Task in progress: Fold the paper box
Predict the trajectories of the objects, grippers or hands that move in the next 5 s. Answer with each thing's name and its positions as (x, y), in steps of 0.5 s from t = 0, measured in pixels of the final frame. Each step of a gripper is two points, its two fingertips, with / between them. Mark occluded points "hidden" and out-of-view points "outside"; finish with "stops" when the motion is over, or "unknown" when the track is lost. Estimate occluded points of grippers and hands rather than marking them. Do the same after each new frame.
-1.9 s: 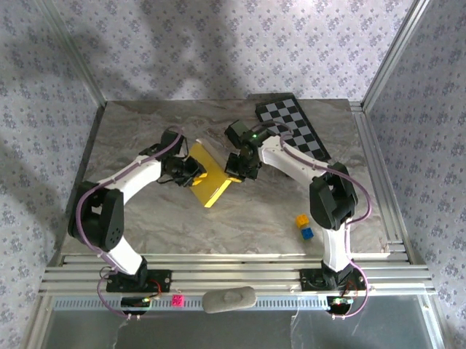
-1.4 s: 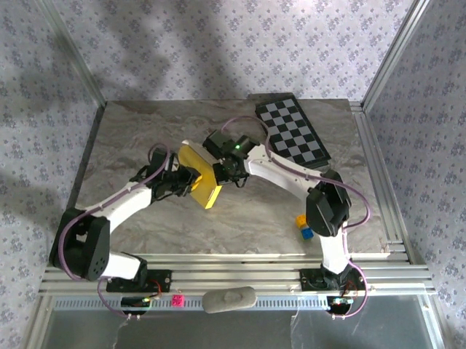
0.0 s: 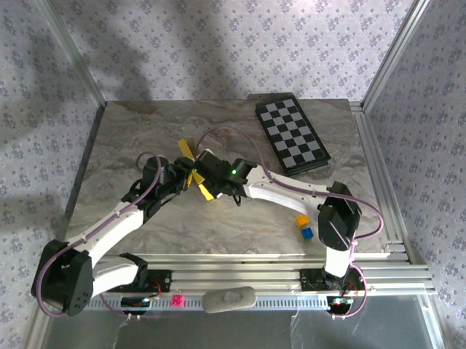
robot's left gripper: (191, 173)/(194, 163) (188, 171)/(194, 150) (190, 165)/(199, 143) (190, 164)/(207, 146) (193, 166)/(210, 155) (198, 163)/(205, 159) (198, 163)/(203, 157) (194, 172)/(197, 165) (196, 178)/(198, 169) stops
robot's right gripper: (218, 178)/(218, 178) (217, 179)/(217, 178) (211, 182)/(212, 182) (210, 181)/(210, 181) (210, 179)/(210, 179) (211, 179)/(211, 179) (222, 165)/(232, 163) (230, 172)/(237, 179) (225, 171)/(229, 178) (220, 174)/(224, 182) (218, 176)/(222, 183)

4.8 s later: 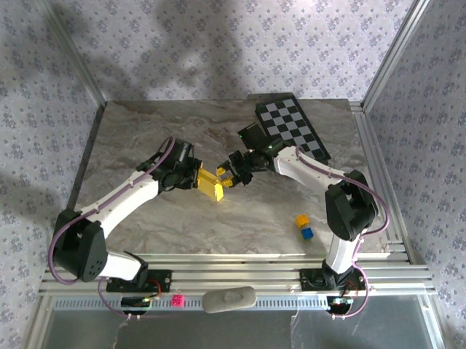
robot's right gripper: (218, 175)/(222, 183) (217, 175)/(221, 181) (216, 176)/(220, 182) (215, 177)/(219, 184) (214, 176)/(218, 182) (213, 175)/(216, 182) (213, 176)/(216, 182) (213, 176)/(216, 182) (215, 171)/(218, 178) (213, 169)/(216, 175) (212, 168)/(214, 173)

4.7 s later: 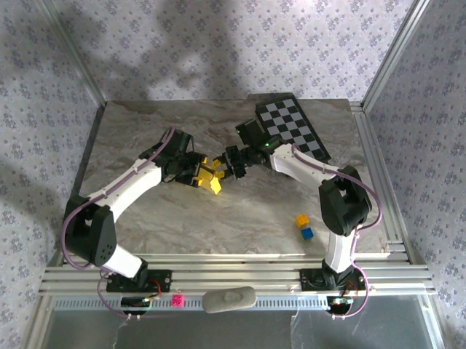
yellow paper box: (199, 172) (199, 170) (200, 168) (201, 166) (201, 164) (200, 163) (200, 161) (200, 162) (202, 162) (207, 165) (211, 168)
robot's left gripper: (201, 179)/(205, 164) (201, 179)/(205, 163) (201, 179)/(205, 163) (202, 173)/(206, 159) (204, 169)/(207, 159) (205, 168)/(208, 159) (206, 168)/(209, 158) (195, 170)/(199, 151) (169, 164)/(171, 144) (178, 169)/(179, 151) (187, 171)/(187, 161)
robot's right gripper: (213, 169)/(215, 175) (211, 167)/(213, 172) (210, 167)/(211, 171) (208, 167)/(210, 172) (222, 162)/(229, 182) (221, 158)/(222, 180) (214, 162)/(215, 177) (216, 160)/(216, 169) (220, 162)/(220, 171) (226, 166)/(226, 175) (232, 169)/(234, 180)

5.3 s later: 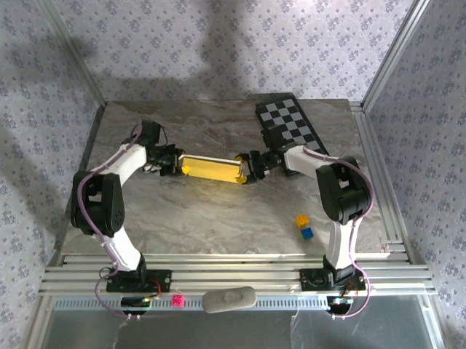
robot's right gripper: (234, 167)/(237, 180) (236, 162)/(241, 176) (238, 166)/(241, 176) (240, 159)/(246, 174) (260, 145)/(268, 151) (246, 160)/(252, 157) (246, 161)/(251, 158) (246, 157)/(246, 157) (244, 156)/(245, 156) stops

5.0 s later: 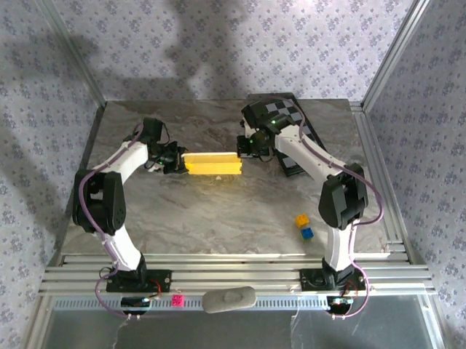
robot's right gripper: (241, 156)/(241, 156) (241, 158)/(241, 158) (241, 162)/(241, 162) (240, 162)/(241, 162) (235, 169)/(239, 167) (248, 136)/(256, 140) (239, 149)/(246, 158) (240, 149)/(243, 155) (241, 154)/(243, 156) stops

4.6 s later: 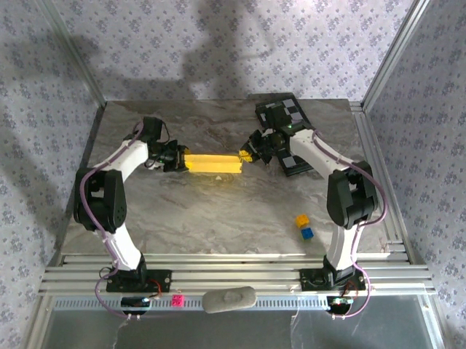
robot's left gripper: (190, 166)/(190, 158) (180, 169)/(182, 153) (169, 153)/(181, 150) (172, 155)/(183, 162) (180, 140)/(189, 147) (184, 143)/(192, 149) (185, 147)/(193, 153) (188, 146)/(194, 152) (190, 149)/(192, 150) (190, 145)/(191, 146) (191, 145)/(191, 145)
robot's right gripper: (241, 155)/(243, 157) (244, 155)/(245, 157) (243, 152)/(244, 154) (245, 151)/(246, 153) (246, 146)/(248, 148) stops

